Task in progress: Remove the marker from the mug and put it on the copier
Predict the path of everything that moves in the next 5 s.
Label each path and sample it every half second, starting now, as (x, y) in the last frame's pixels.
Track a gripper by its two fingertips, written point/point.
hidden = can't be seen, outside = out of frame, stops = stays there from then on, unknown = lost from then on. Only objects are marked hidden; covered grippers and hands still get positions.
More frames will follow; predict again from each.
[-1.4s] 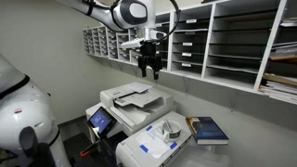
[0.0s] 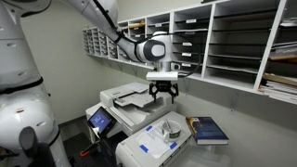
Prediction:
marker with orange cap: (169, 128) (169, 128) (169, 128) (169, 128) (169, 128) (169, 128) (171, 126) (168, 120) (155, 118) (142, 125) (136, 136)
gripper: (172, 103)/(156, 102) (174, 105)/(158, 105) (172, 113)/(157, 112) (173, 119)/(161, 121) (175, 126)/(166, 127) (173, 126)/(164, 127) (170, 127)/(167, 127) (172, 117)/(168, 118) (152, 114)/(149, 114) (145, 122)/(142, 122) (150, 124)/(141, 124)

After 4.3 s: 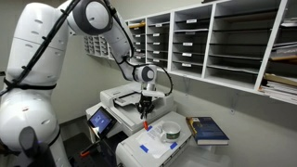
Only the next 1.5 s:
marker with orange cap: (144, 121) (138, 131) (133, 140) (130, 140)
gripper: (145, 119)/(142, 119) (147, 125)/(141, 124) (155, 119)/(143, 119) (157, 111)/(144, 113)

